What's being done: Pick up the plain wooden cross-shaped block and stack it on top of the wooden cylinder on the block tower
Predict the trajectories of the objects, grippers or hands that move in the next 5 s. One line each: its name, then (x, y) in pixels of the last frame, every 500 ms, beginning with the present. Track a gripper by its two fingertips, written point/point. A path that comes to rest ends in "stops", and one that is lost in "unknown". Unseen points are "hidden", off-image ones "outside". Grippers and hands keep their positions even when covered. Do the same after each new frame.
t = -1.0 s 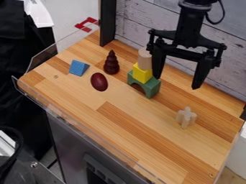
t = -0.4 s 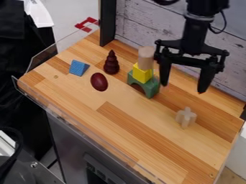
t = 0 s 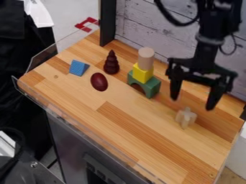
plain wooden cross-shaped block: (186, 118) (186, 118) (186, 118) (193, 122) (173, 95) (144, 39) (145, 30) (145, 36) (144, 42) (144, 44) (144, 45)
black robot gripper: (174, 100)/(209, 110) (167, 112)/(198, 125) (173, 117)/(203, 133) (180, 126)/(199, 135) (161, 101)/(181, 107) (132, 46)/(154, 49) (134, 37)/(155, 41) (134, 43)/(154, 46) (133, 48)/(154, 51) (133, 51)/(153, 53) (133, 52)/(153, 55)

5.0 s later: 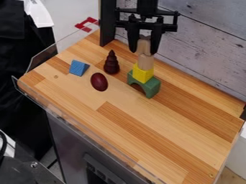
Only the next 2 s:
black robot gripper: (133, 52)/(153, 55) (124, 50)/(158, 55) (124, 28)/(164, 35) (119, 46)/(162, 59) (114, 63)/(153, 72)

